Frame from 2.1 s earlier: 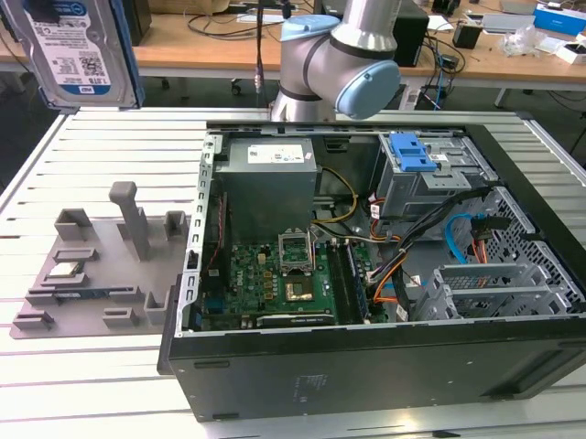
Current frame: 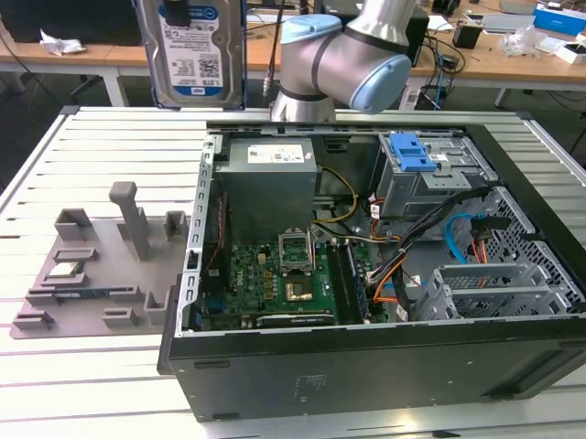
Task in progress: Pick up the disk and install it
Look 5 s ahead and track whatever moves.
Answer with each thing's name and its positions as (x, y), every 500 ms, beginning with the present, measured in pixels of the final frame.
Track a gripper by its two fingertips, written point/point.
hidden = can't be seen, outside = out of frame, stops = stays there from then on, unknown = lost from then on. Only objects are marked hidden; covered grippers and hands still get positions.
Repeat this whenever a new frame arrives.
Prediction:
hard disk in blue caddy: (193, 44) (216, 44) (239, 44) (262, 45) (285, 46) (307, 46) (327, 46) (348, 47) (368, 47) (389, 48) (411, 48)
gripper: (188, 14)/(185, 24) (211, 15)/(209, 25) (235, 16)/(235, 26) (258, 17)/(258, 26) (280, 17)/(281, 27) (305, 18)/(307, 28) (322, 19)/(326, 29) (351, 20)/(355, 30) (370, 21)/(376, 30) (396, 22)/(403, 31) (412, 22)/(419, 32)

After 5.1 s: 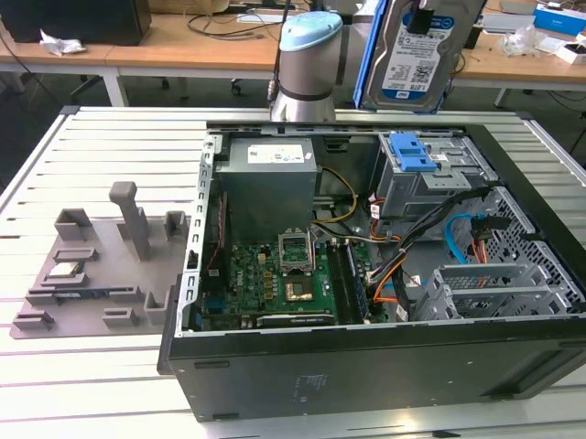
hard disk in blue caddy: (416, 48) (431, 49) (447, 49) (463, 49) (477, 50) (491, 50) (498, 51) (495, 51) (491, 52) (488, 52) (484, 53)
gripper: (415, 22)/(422, 32) (431, 23)/(439, 33) (447, 24)/(455, 33) (464, 24)/(473, 34) (479, 25)/(489, 35) (496, 26)/(506, 35) (501, 26)/(512, 36) (500, 27)/(511, 36) (493, 28)/(503, 38) stops

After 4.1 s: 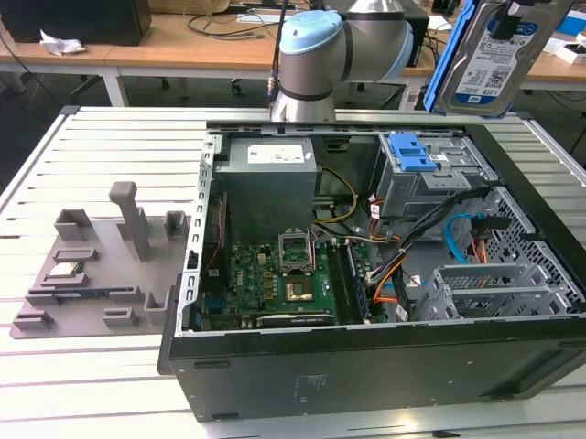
hard disk in blue caddy: (491, 52) (487, 52) (484, 53) (480, 53) (476, 53) (471, 54) (468, 55) (465, 56) (463, 57) (461, 59) (458, 60)
gripper: (491, 28)/(502, 38) (490, 28)/(500, 38) (488, 28)/(499, 38) (483, 28)/(493, 38) (477, 29)/(487, 38) (473, 30)/(483, 39) (470, 30)/(480, 40) (468, 31)/(478, 41) (466, 32)/(475, 43) (463, 34)/(473, 44) (461, 35)/(470, 45)

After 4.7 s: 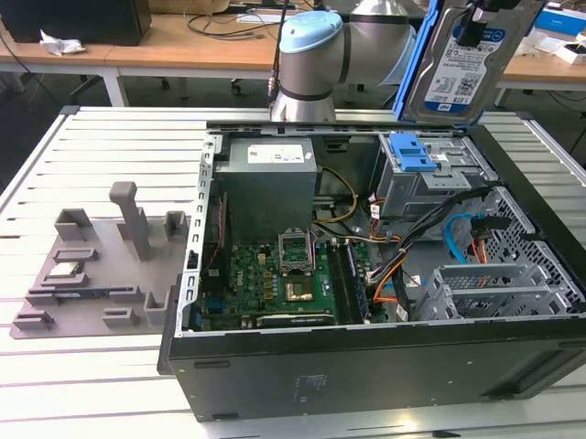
hard disk in blue caddy: (460, 59) (457, 61) (455, 62) (453, 63) (451, 64) (448, 66) (445, 67) (443, 69) (440, 70) (437, 72) (434, 73)
gripper: (462, 34)/(472, 44) (460, 35)/(469, 46) (458, 36)/(467, 47) (455, 37)/(464, 48) (452, 39)/(462, 50) (450, 40)/(459, 51) (447, 42)/(456, 53) (445, 43)/(454, 54) (442, 45)/(451, 56) (439, 46)/(448, 58) (437, 48)/(446, 59)

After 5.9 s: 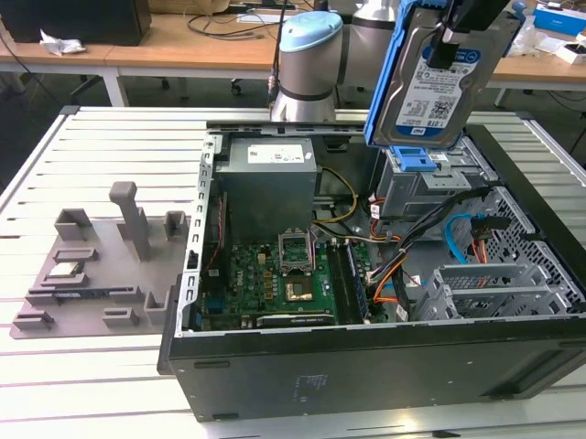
hard disk in blue caddy: (433, 80) (436, 88) (438, 95) (440, 103) (442, 111) (444, 118) (445, 124) (448, 133) (449, 143) (452, 154) (456, 165)
gripper: (436, 54)/(445, 66) (438, 60)/(447, 73) (441, 69)/(451, 83) (443, 77)/(454, 92) (445, 84)/(456, 100) (447, 91)/(458, 107) (447, 96)/(459, 113) (448, 102)/(460, 120) (450, 111)/(462, 130) (452, 120)/(465, 139) (457, 133)/(471, 154)

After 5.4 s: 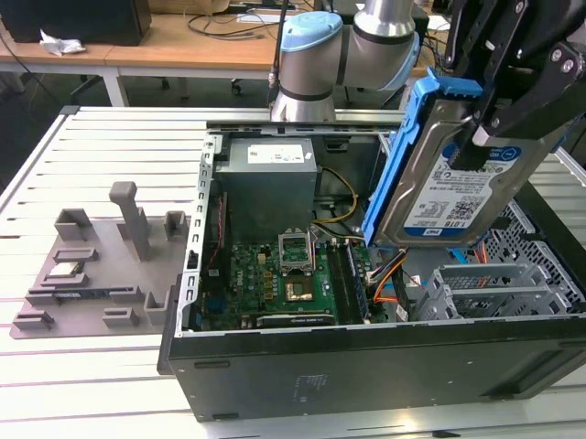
hard disk in blue caddy: (459, 175) (488, 175) (510, 175) (528, 175) (543, 175) (558, 175) (570, 175) (571, 177) (568, 186) (561, 199) (555, 211)
gripper: (462, 142)/(476, 164) (491, 142)/(507, 164) (512, 142)/(529, 164) (531, 142)/(550, 164) (545, 143)/(564, 165) (562, 143)/(582, 165) (572, 143)/outside (573, 146)/outside (570, 151)/outside (567, 155)/outside (553, 180)/(570, 202)

